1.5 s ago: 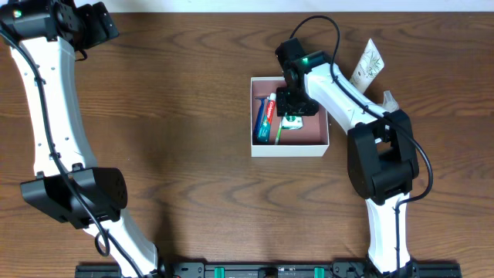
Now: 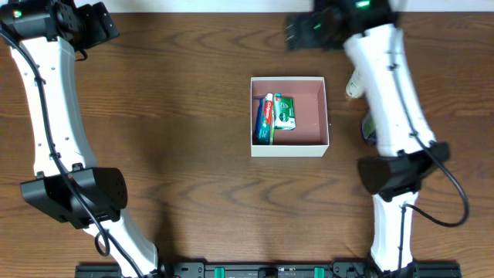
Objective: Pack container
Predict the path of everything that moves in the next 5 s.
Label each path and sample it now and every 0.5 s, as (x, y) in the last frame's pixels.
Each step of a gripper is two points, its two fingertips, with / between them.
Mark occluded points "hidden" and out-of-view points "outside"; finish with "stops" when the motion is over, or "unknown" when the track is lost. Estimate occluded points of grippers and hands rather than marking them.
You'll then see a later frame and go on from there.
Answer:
robot's right gripper: (292, 38)/(333, 36) (355, 42)/(398, 36) (363, 59)/(406, 52) (378, 87)/(423, 83) (370, 109)/(411, 104) (370, 105)/(407, 99) (366, 107)/(403, 101) (366, 108)/(403, 102) (376, 109)/(416, 103) (391, 107)/(433, 107) (378, 105)/(417, 107)

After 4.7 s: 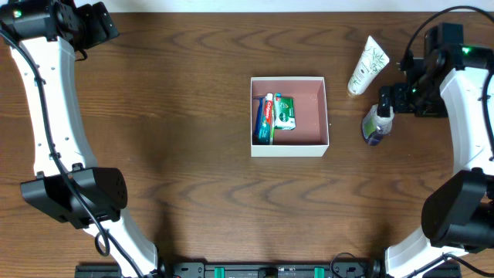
clear pump bottle with blue liquid: (379, 120) (379, 120) (380, 120) (381, 120) (383, 120) (402, 107) (377, 82) (329, 88) (317, 89) (313, 88) (311, 89)
robot's right gripper: (381, 112)/(420, 112) (378, 102)/(416, 106) (378, 109)/(406, 114) (384, 108)/(401, 113) (390, 105)/(400, 108) (405, 95)/(415, 98) (403, 38)/(413, 39) (322, 49)/(330, 49) (309, 55)/(317, 54) (306, 61)/(313, 59) (306, 67)/(315, 65)

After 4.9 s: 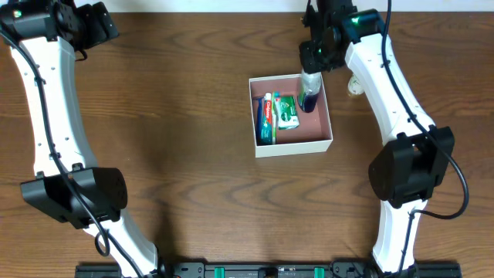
white leaf-print tube with gold cap: (367, 67) (367, 67) (367, 67) (367, 67) (367, 67) (367, 67) (367, 67) (367, 67) (366, 68) (365, 67) (380, 24)
robot's right gripper: (306, 64)/(315, 62) (305, 69)/(316, 67) (300, 66)/(317, 62) (360, 11)/(391, 7) (398, 35)/(431, 28) (387, 50)/(423, 40) (366, 55)/(397, 41) (362, 58)/(390, 44) (364, 62)/(385, 51) (374, 53)/(374, 53) outside

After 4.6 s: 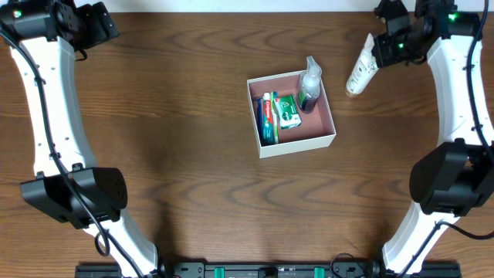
white leaf-print tube with gold cap: (364, 66) (384, 13) (386, 82) (334, 108) (289, 130) stops
robot's right gripper: (375, 50)/(375, 50) outside (398, 43)/(398, 43) (350, 52)/(350, 52) (341, 54)/(341, 54) (329, 46)/(335, 44) (274, 118)/(291, 98) (265, 139)/(279, 109) (263, 151)/(274, 120) (272, 156)/(282, 126) (268, 149)/(275, 126)

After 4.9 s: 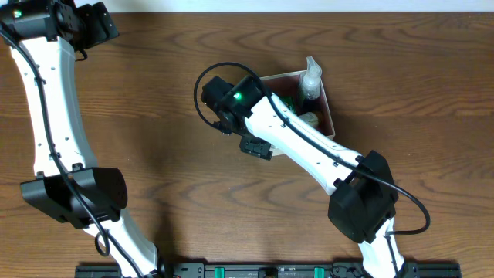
white leaf-print tube with gold cap: (288, 130) (288, 130) (289, 128) (290, 127) hidden (320, 109) (326, 107) (328, 102) (328, 96) stops
robot's right gripper: (267, 151)/(276, 124) (269, 146)/(274, 130) (273, 155)/(278, 138) (275, 144)/(277, 139) (284, 129)/(284, 129) (316, 97)/(316, 97) (330, 93)/(330, 93) (334, 86)/(334, 86) (332, 76)/(332, 76) (332, 72)/(332, 72) (337, 71)/(337, 71)

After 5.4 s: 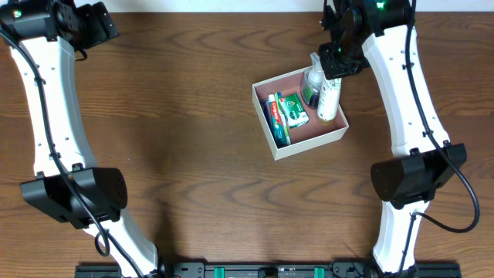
white leaf-print tube with gold cap: (330, 94) (330, 100) (330, 103) (332, 105) (331, 110) stops
robot's right gripper: (337, 71)/(337, 71) (335, 82)/(335, 82) (337, 85)/(337, 84) (339, 87)/(339, 87) (339, 95)/(340, 95) (337, 92)/(349, 89) (350, 68)/(395, 67) (466, 30)/outside outside stops

